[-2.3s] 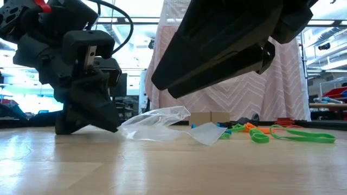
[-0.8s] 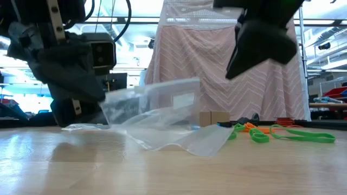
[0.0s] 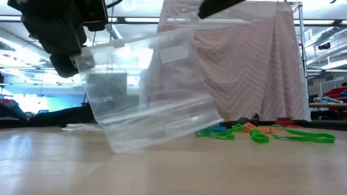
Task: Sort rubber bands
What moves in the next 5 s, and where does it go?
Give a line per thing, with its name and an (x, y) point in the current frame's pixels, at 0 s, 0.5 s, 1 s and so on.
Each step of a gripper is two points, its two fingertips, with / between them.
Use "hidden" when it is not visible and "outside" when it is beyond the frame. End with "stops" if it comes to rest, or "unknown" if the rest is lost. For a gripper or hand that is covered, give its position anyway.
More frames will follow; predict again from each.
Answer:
clear plastic zipper bag: (147, 90) (136, 85) (144, 79) (147, 75) (148, 69) (155, 58) (152, 46) (142, 34) (137, 26) (125, 24) (124, 24)
robot's left gripper: (74, 53)/(74, 53) (58, 37)/(58, 37) (64, 37)/(64, 37) (70, 31)/(70, 31) (85, 14)/(78, 5) (109, 20)/(105, 11) (105, 15)/(101, 7) (104, 10)/(98, 1) (100, 4)/outside outside outside
robot's right gripper: (201, 13)/(199, 16) (183, 14)/(183, 18) (178, 12)/(177, 16) (176, 17)/(176, 18) (184, 28)/(184, 28) (186, 21)/(186, 21) (174, 1)/(174, 1) outside outside outside outside

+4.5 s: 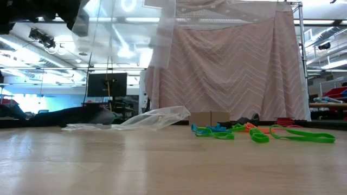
clear plastic zipper bag: (125, 24) (124, 24) (123, 24) (122, 24) (117, 24) (114, 25) (119, 33) (119, 37) stops
robot's left gripper: outside outside outside outside outside outside outside outside (97, 2)/outside (97, 1)/outside outside
robot's right gripper: outside outside outside outside outside outside outside (156, 1)/(156, 1) stops

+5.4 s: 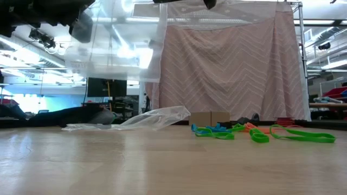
clear plastic zipper bag: (118, 37) (125, 40) (129, 38) (132, 33) (138, 32) (141, 30) (143, 30) (144, 31) (145, 32) (141, 36) (146, 35)
robot's left gripper: outside (99, 11)/(99, 11) (102, 5)/(102, 5) (104, 2)/(104, 2) (111, 1)/(111, 1) (113, 1)/(113, 1) (116, 0)/(116, 0) stops
robot's right gripper: outside outside outside outside outside/(139, 5) outside/(138, 6) outside/(136, 5) outside/(136, 5) outside/(135, 5) (124, 6)/(126, 10) (132, 8)/(133, 9)

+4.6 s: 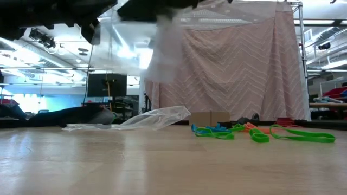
clear plastic zipper bag: (139, 37) (146, 34) (146, 29) (147, 27) (147, 29) (147, 31) (147, 33) (147, 34) (147, 35) (145, 40) (142, 45)
robot's right gripper: (119, 15)/(121, 17) (136, 6)/(138, 10) outside/(135, 1) outside outside outside/(125, 3) outside/(130, 3) outside/(128, 2) (130, 2)/(130, 2) (136, 7)/(137, 7) (150, 13)/(150, 13)

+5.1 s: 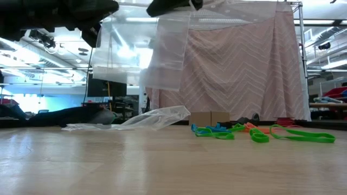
clear plastic zipper bag: (142, 45) (142, 45) (141, 47) (139, 48) (139, 47) (141, 32) (142, 19) (142, 12) (141, 11) (139, 12) (137, 17)
robot's left gripper: (117, 3)/(117, 3) (116, 2)/(116, 2) (116, 2)/(116, 2) (116, 3)/(116, 3) (117, 3)/(116, 3) (116, 1)/(116, 1) outside outside outside outside outside
robot's right gripper: (151, 13)/(152, 13) (161, 15)/(162, 15) (167, 18)/(168, 18) (174, 24)/(174, 25) (177, 27)/(177, 28) (188, 10)/(191, 15) outside outside outside outside outside

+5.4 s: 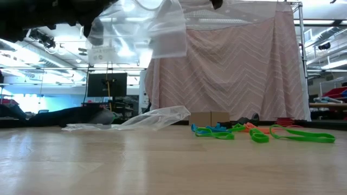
clear plastic zipper bag: (138, 23) (146, 3) (150, 43) (151, 52) (150, 51) (149, 49) (149, 49) (150, 49) (146, 46) (139, 39) (137, 38)
robot's left gripper: outside (118, 1)/(118, 1) (125, 3)/(125, 3) (128, 7)/(128, 7) (128, 3)/(128, 3) (128, 3)/(128, 3) (128, 4)/(128, 4) (128, 4)/(128, 4) (128, 2)/(128, 2) outside outside
robot's right gripper: outside outside outside outside outside (146, 1)/(147, 3) (144, 2)/(145, 5) outside/(145, 3) (145, 3)/(146, 6) (144, 1)/(145, 5) outside/(145, 5)

